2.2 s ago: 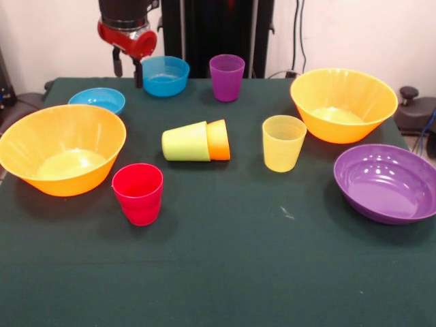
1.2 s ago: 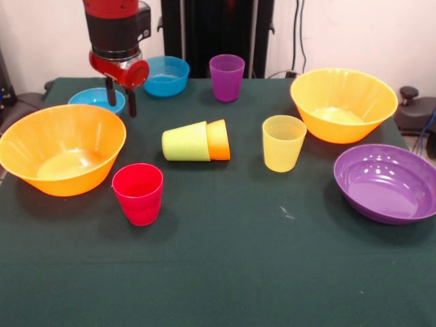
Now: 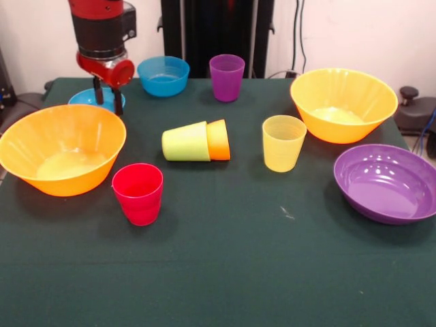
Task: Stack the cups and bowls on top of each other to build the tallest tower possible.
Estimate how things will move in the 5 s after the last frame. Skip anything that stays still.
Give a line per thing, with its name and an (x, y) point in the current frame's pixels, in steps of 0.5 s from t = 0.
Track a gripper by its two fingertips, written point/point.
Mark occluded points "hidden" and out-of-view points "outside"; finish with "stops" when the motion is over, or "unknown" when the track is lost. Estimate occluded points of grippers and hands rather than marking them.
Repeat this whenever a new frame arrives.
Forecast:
small blue bowl: (97, 106) (97, 106) (97, 106) (97, 106) (97, 105) (100, 104) (116, 106) (123, 107) (102, 108) (90, 107) (93, 108)
gripper: (118, 115)/(105, 107) (91, 104)/(79, 96) (92, 104)/(79, 96) (97, 106)/(84, 97) (117, 113)/(102, 106) (140, 125)/(125, 119) (159, 131)/(143, 125) (154, 127)/(140, 120) (133, 107)/(119, 100) (101, 81)/(89, 73) (92, 71)/(79, 63)

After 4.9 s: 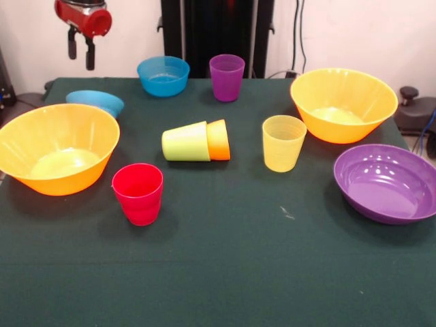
small blue bowl: (94, 108) (91, 108) (89, 108) (88, 108) (88, 108) (92, 109) (92, 108) (74, 108) (72, 105) (72, 104) (72, 92)
gripper: (91, 71)/(78, 63) (109, 77)/(95, 69) (125, 82)/(110, 75) (126, 85)/(110, 77) (115, 99)/(100, 92) (107, 115)/(92, 107) (110, 117)/(95, 109) (100, 111)/(100, 111) (98, 110)/(98, 110) (98, 110)/(98, 110) (92, 100)/(92, 100)

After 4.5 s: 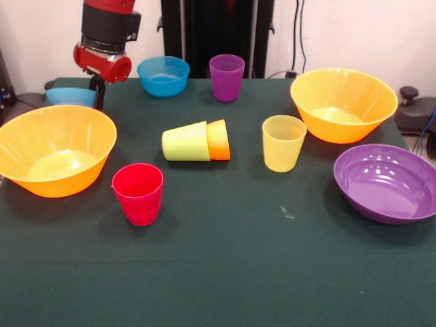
small blue bowl: (72, 104) (72, 92) (77, 82) (90, 76) (109, 71) (139, 67) (151, 83) (144, 107) (127, 106) (118, 84) (110, 71)
gripper: (98, 110)/(98, 110) (93, 103)/(93, 103) (96, 88)/(96, 88) (110, 81)/(110, 81) (128, 74)/(128, 74) (158, 67)/(158, 67) (170, 87)/(170, 87) (163, 112)/(163, 112) (145, 117)/(145, 117) (139, 93)/(139, 93) (130, 65)/(130, 65)

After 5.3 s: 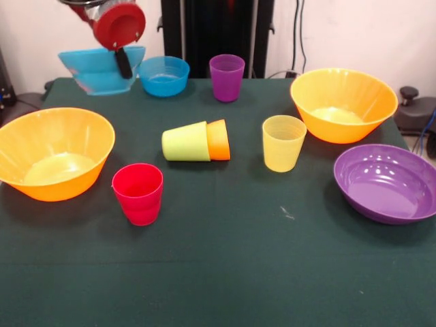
small blue bowl: (103, 70) (97, 114) (101, 144) (102, 168) (104, 171) (103, 166) (101, 157) (111, 154) (127, 157) (133, 160) (131, 163)
gripper: (122, 81)/(122, 81) (120, 128)/(120, 128) (124, 158)/(124, 158) (123, 184)/(123, 184) (128, 190)/(128, 190) (124, 180)/(124, 180) (120, 166)/(120, 166) (136, 166)/(136, 166) (154, 167)/(154, 167) (159, 172)/(159, 172) (152, 173)/(152, 173)

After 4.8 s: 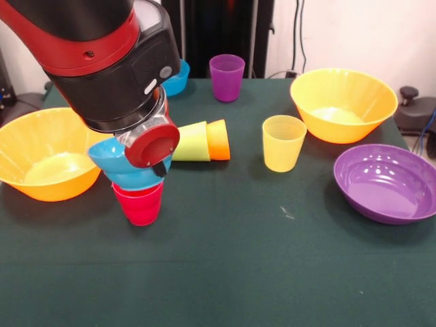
small blue bowl: (131, 161) (131, 165) (134, 171) (138, 174) (138, 170) (133, 165) (133, 167) stops
gripper: (156, 172)/(156, 172) (150, 178)/(150, 178) (155, 187)/(155, 187) (159, 193)/(159, 193) (159, 189)/(159, 189) (155, 182)/(155, 182) (152, 189)/(138, 167) (148, 188)/(135, 165) (146, 186)/(133, 164) (132, 165)/(119, 141) (118, 130)/(104, 105)

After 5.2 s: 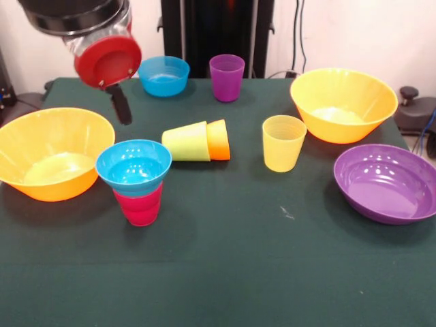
gripper: (121, 118)/(106, 94) (137, 122)/(121, 99) (132, 156)/(116, 132) (171, 164)/(152, 140) (195, 167)/(175, 144) (189, 194)/(172, 171) (189, 209)/(177, 187) (221, 205)/(209, 182) (270, 202)/(256, 178) (306, 200)/(291, 176) (314, 216)/(300, 192)

